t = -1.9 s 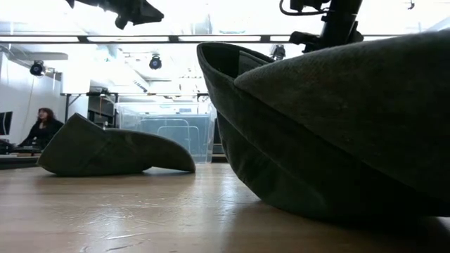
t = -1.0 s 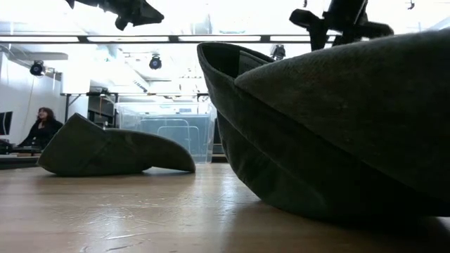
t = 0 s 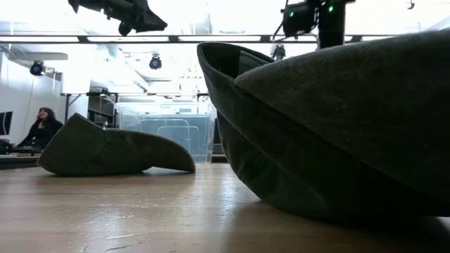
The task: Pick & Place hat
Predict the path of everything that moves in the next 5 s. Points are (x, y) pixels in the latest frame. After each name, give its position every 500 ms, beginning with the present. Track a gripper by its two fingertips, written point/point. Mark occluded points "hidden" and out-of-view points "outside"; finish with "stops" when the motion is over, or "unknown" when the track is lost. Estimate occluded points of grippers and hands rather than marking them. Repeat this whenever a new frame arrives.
robot's left gripper: (163, 25)/(165, 23) (163, 27)/(165, 23) (162, 32)/(164, 29) (152, 5)/outside outside outside outside outside outside stops
robot's right gripper: (326, 95)/(331, 95) (329, 119)/(333, 119) (328, 93)/(331, 93) (333, 25)/(335, 28) outside outside outside outside (447, 31)/outside (425, 101)/(438, 130) (438, 159)/(449, 173)

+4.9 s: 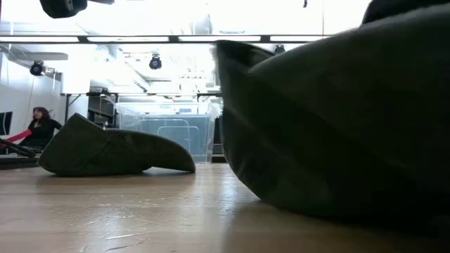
dark green baseball cap: (352, 118) (321, 122) (278, 74) (240, 0) (257, 0) (249, 1) (210, 7) (184, 8) (180, 11) (181, 16) (179, 21)
robot's right gripper: (433, 148)/(446, 169) (431, 147)/(431, 147) (325, 17)/(325, 17) outside outside outside outside outside outside (198, 19)/(198, 19) (192, 23)/(192, 23)

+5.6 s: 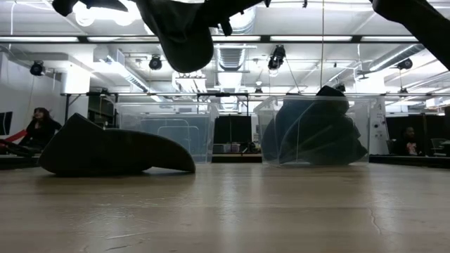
dark green baseball cap: (176, 27) (175, 27) (174, 27) (175, 27) (174, 24) (174, 24) (172, 24) (170, 23) (169, 25) (168, 46) (167, 67)
robot's left gripper: (129, 8)/outside (134, 22)/(149, 11) (139, 30)/(155, 22) (142, 39)/(158, 33) (151, 33)/(166, 27) (160, 31)/(161, 31) (160, 31)/(160, 31) (160, 28)/(161, 28) (171, 34)/(171, 34) (186, 49)/(186, 49) (184, 76)/(184, 75)
robot's right gripper: (192, 22)/(192, 22) (191, 20)/(191, 20) (191, 20)/(191, 20) (191, 19)/(191, 19) (189, 15)/(189, 15) (190, 14)/(190, 14) (191, 16)/(191, 17) (201, 28)/(203, 32) (229, 14)/(232, 16) (257, 18)/(259, 19) (266, 28)/(269, 29)

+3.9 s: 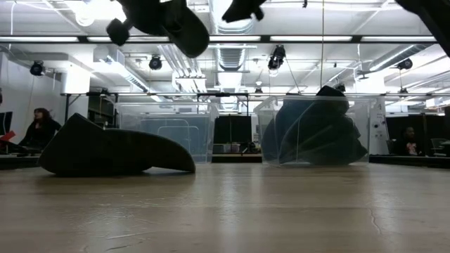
dark green baseball cap: (169, 21) (168, 42) (167, 63) (166, 81) (165, 86) (164, 87) (163, 89) (162, 90) (161, 90) (160, 90) (158, 98)
robot's left gripper: (165, 30)/(166, 29) (182, 45)/(183, 44) (183, 71)/(183, 71) (180, 84)/(180, 84) (178, 89)/(178, 88) (177, 91)/(178, 90) (174, 95)/(175, 94) (173, 94)/(174, 93) (172, 93)/(173, 91) (172, 94)/(173, 92) (170, 101)/(171, 99)
robot's right gripper: (224, 20)/(227, 22) (252, 15)/(255, 16) (266, 28)/(269, 29) stops

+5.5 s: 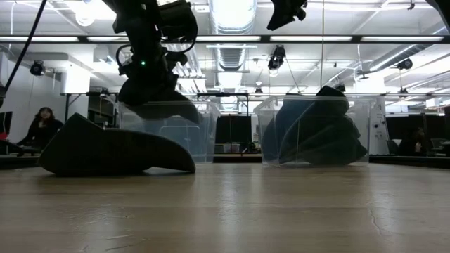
dark green baseball cap: (158, 99) (158, 99) (158, 99) (159, 100) (160, 102) (160, 108) (161, 118) (163, 129) (165, 138) stops
robot's left gripper: (170, 103)/(171, 102) (169, 102)/(170, 100) (168, 100)/(169, 99) (168, 104)/(173, 97) (170, 105)/(177, 94) (169, 98)/(178, 87) (162, 81)/(172, 70) (177, 71)/(188, 60) (197, 25)/(208, 7) (156, 50)/(175, 35) (133, 68)/(149, 62)

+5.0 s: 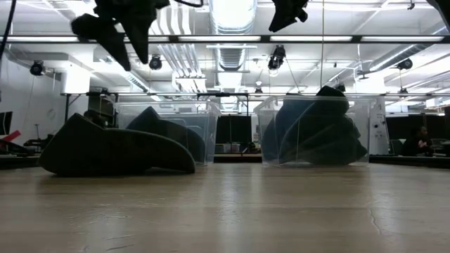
robot's left gripper: (133, 68)/(149, 62) (138, 76)/(150, 71) (132, 107)/(141, 108) (148, 124)/(157, 126) (148, 125)/(157, 128) (142, 130)/(150, 133) (143, 130)/(149, 134) (136, 147)/(143, 149) (149, 144)/(156, 142) (162, 151)/(166, 151) (158, 163)/(159, 163)
robot's right gripper: (269, 32)/(272, 34) (269, 32)/(272, 34) (270, 33)/(273, 34) (272, 36)/(275, 37) (260, 28)/(259, 33) (270, 27)/(270, 31) (293, 22)/(293, 27) (299, 9)/(298, 14) (296, 13)/(296, 18) stops

